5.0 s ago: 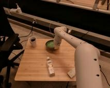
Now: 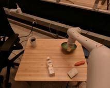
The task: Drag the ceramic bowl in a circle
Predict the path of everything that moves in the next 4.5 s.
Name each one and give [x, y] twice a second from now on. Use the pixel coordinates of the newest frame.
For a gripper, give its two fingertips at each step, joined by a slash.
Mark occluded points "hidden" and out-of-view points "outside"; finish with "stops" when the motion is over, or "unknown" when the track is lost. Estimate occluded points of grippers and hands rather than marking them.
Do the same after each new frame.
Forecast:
green ceramic bowl: [69, 47] [65, 46] [64, 46] [65, 47] [65, 47] [61, 47] [55, 46] [53, 45] [54, 46] [55, 46]
robot's right gripper: [69, 51]/[69, 51] [64, 50]/[64, 48] [65, 51]/[65, 48] [65, 52]/[65, 49] [66, 52]/[66, 51] [62, 47]/[62, 47] [55, 49]/[54, 47] [56, 50]/[55, 47] [57, 52]/[56, 49] [58, 51]/[57, 48]

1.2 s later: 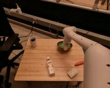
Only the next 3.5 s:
green ceramic bowl: [65, 46] [65, 47] [65, 47] [59, 46] [53, 45] [54, 45] [54, 46] [56, 46]
robot's right gripper: [65, 52]/[65, 49] [66, 53]/[66, 50] [65, 50]/[65, 49] [59, 47]/[59, 46] [55, 51]/[54, 48] [57, 51]/[56, 48] [58, 52]/[57, 49] [57, 51]/[56, 48]

